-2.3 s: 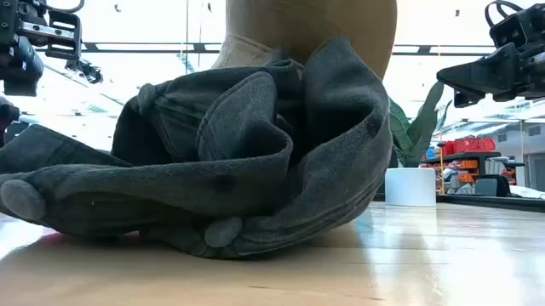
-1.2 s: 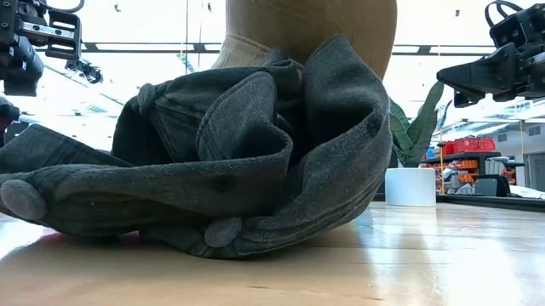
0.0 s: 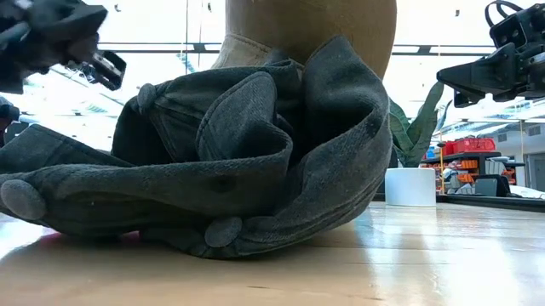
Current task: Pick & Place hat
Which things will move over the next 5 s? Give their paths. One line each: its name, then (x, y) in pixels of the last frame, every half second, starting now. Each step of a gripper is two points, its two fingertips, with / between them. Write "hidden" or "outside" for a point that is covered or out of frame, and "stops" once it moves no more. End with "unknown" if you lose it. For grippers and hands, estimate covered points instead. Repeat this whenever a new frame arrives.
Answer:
robot's left gripper: (110, 9)/(110, 9) outside outside outside outside outside outside outside outside outside outside
robot's right gripper: (438, 74)/(436, 75) (438, 74)/(436, 75) (444, 38)/(441, 41) outside outside outside outside outside outside (374, 6)/(379, 43) (358, 58)/(382, 95)

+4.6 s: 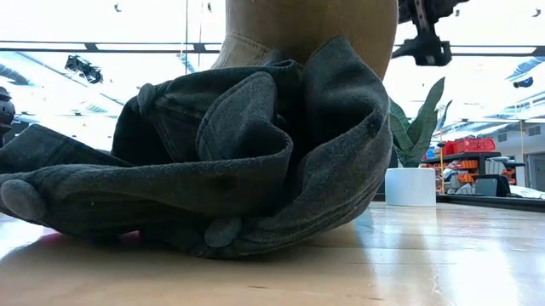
robot's right gripper: (372, 19)/(384, 59) (354, 72)/(380, 110) (335, 115)/(366, 153) (331, 137)/(339, 148) (334, 89)/(334, 90) (339, 4)/(339, 5) outside outside outside outside outside

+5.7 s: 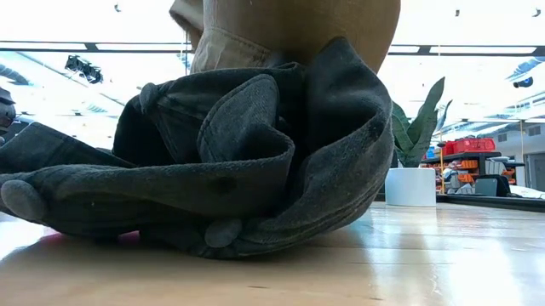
tan baseball cap: (226, 34) (194, 58) (161, 82) (154, 96) (153, 108) (162, 125) (162, 134) (162, 137) (160, 137) (157, 136) (151, 135)
robot's left gripper: outside outside (187, 39)/(187, 39) (181, 57)/(181, 58) (179, 71)/(178, 71) (187, 88)/(187, 88) (185, 98)/(185, 99) (186, 98)/(185, 99) (183, 113)/(182, 114) (164, 115)/(163, 115) (158, 112)/(156, 112)
robot's right gripper: outside outside outside/(327, 6) outside/(316, 14) outside/(316, 15) outside/(316, 15) outside/(317, 16) outside/(317, 16) outside/(317, 17) outside/(319, 22) outside/(319, 22)

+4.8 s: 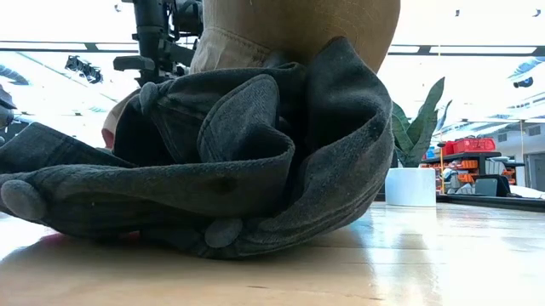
tan baseball cap: (155, 136) (146, 133) (141, 132) hidden hidden hidden hidden hidden hidden hidden hidden
robot's left gripper: (163, 114)/(162, 114) (149, 109)/(146, 109) (160, 111)/(159, 111) (186, 96)/(188, 95) (214, 54)/(215, 53) (225, 5)/(226, 3) (236, 9)/(237, 8) outside outside outside outside
robot's right gripper: outside/(319, 22) outside/(320, 24) outside/(322, 27) outside/(321, 27) outside/(317, 16) outside outside outside outside/(257, 15) outside/(252, 11) (242, 2)/(243, 3)

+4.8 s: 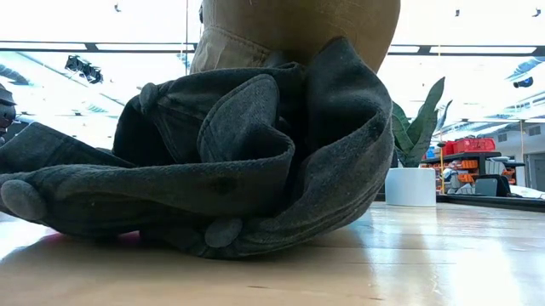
robot's right gripper: outside (253, 5)/(253, 6) (291, 13)/(292, 13) (289, 62)/(290, 62) (279, 100)/(279, 100) (278, 127)/(278, 127) (299, 145)/(300, 145) (318, 158)/(323, 156) (313, 131)/(329, 133) (341, 70)/(357, 85) (361, 33)/(368, 57)

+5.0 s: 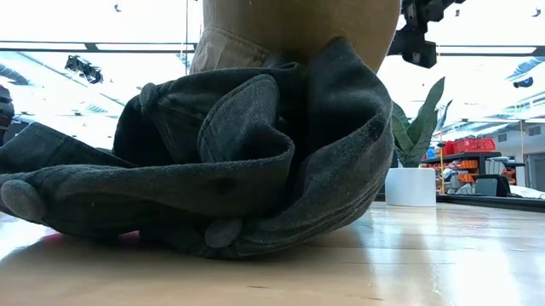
tan baseball cap: (295, 51) (295, 51) (296, 51) (301, 46) (301, 23) (300, 0) hidden hidden hidden (254, 5) (254, 24)
robot's left gripper: outside (209, 45)/(193, 30) (215, 94)/(176, 74) (223, 90)/(203, 80) (210, 61)/(209, 60) outside outside outside outside outside outside
robot's right gripper: (361, 33)/(368, 57) (347, 5)/(350, 36) (346, 5)/(350, 37) (346, 8)/(351, 39) (345, 9)/(350, 39) outside outside outside outside outside outside/(306, 19)

